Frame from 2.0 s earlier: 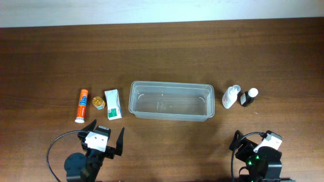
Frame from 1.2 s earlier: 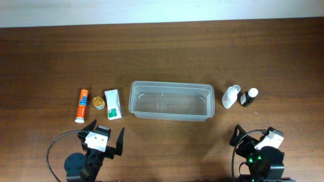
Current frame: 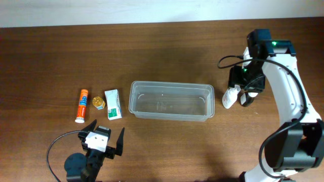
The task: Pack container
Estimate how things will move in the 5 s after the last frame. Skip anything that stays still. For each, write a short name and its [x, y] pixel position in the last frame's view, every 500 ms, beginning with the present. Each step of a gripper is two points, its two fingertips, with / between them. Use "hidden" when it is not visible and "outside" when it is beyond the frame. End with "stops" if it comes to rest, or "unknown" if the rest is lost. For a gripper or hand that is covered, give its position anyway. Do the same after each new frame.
white bottle with clear cap: [231, 97] [235, 92] [200, 97] [202, 98] stops
dark bottle with white cap: [249, 98] [249, 98] hidden hidden [249, 98] [249, 98] [249, 98] [245, 91] [233, 75] [197, 88] [193, 92]
robot's right gripper: [228, 87]/[245, 90] [234, 87]/[237, 88] [198, 94]/[201, 95] [201, 96]/[214, 99] [249, 77]/[269, 87] [247, 91]/[261, 96] [245, 95]/[252, 98] [249, 98]/[252, 100] [235, 78]/[240, 78] [198, 88]/[202, 89] [184, 93]/[188, 94]

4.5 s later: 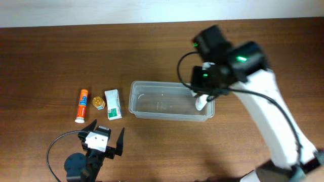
dark bottle with white cap: [197, 88] [193, 92] [189, 96] [186, 99] stops
orange tube: [82, 106] [82, 106] [82, 106] [82, 106] [82, 106] [82, 106] [82, 106] [82, 106] [80, 106] [78, 107] [79, 89]
robot's left gripper: [96, 121]/[122, 128] [96, 121]/[122, 128] [96, 121]/[122, 128] [96, 121]/[122, 128] [96, 116]/[123, 124] [57, 104]/[92, 102] [40, 86]/[69, 79] [56, 103]/[80, 97] [66, 107]/[83, 104] [76, 108]/[81, 108] [65, 84]/[71, 84]
robot's right gripper: [198, 88]/[202, 89] [184, 93]/[188, 94] [181, 95]/[191, 98] [190, 73]/[210, 79] [272, 67]/[294, 92] stops

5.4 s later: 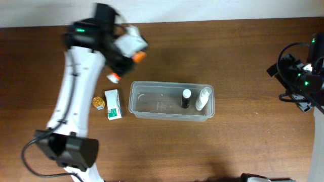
orange tube: [127, 67] [153, 92] [156, 93] [157, 94] [158, 97] [158, 103] stops
robot's left gripper: [127, 64]/[131, 69] [154, 90]/[155, 95] [158, 91]/[158, 96] [160, 91]/[160, 96] [160, 94]/[160, 99] [159, 94]/[159, 100] [142, 65]/[146, 77] [71, 68]/[82, 70] [82, 97]/[96, 96] [92, 101]/[104, 101] [92, 102]/[103, 103]

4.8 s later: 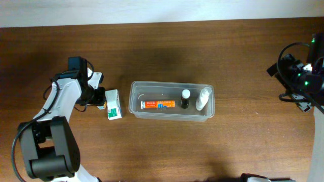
orange tube: [158, 105] [158, 105] [158, 105] [158, 105] [158, 105] [158, 105] [159, 108] [159, 112] stops
small jar with gold lid: [100, 103] hidden hidden hidden hidden hidden hidden [161, 97] stops
robot's left gripper: [93, 102]/[103, 102] [95, 108]/[104, 108] [94, 105]/[103, 105] [100, 88]/[109, 90] [140, 83]/[148, 87] [154, 94]/[161, 99] [154, 100]/[161, 105] [151, 101]/[160, 106] [136, 87]/[145, 92] [89, 84]/[105, 83] [106, 107]/[119, 105]

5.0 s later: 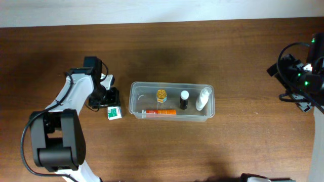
white and green box: [113, 104] [112, 105] [106, 87] [137, 91] [154, 95] [153, 100] [152, 104] stops
robot's left gripper: [106, 107]/[119, 105] [108, 109]/[117, 108] [102, 90]/[111, 89] [141, 85]/[146, 93] [147, 83]/[151, 104] [141, 78]/[151, 100] [106, 100]/[131, 116] [32, 149]/[75, 149] [39, 162]/[75, 157] [70, 136]/[102, 133] [70, 129]/[97, 120]

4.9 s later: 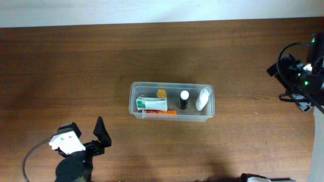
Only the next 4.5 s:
robot's left gripper: [70, 126]/[98, 118] [76, 134]/[101, 125] [81, 137]/[105, 128] stops
robot's right gripper: [273, 70]/[295, 94] [273, 70]/[295, 94] [273, 70]/[295, 94] [273, 70]/[295, 94] [275, 89]/[299, 114] [247, 113]/[273, 121] [232, 125]/[255, 129] [226, 129]/[248, 134] stops

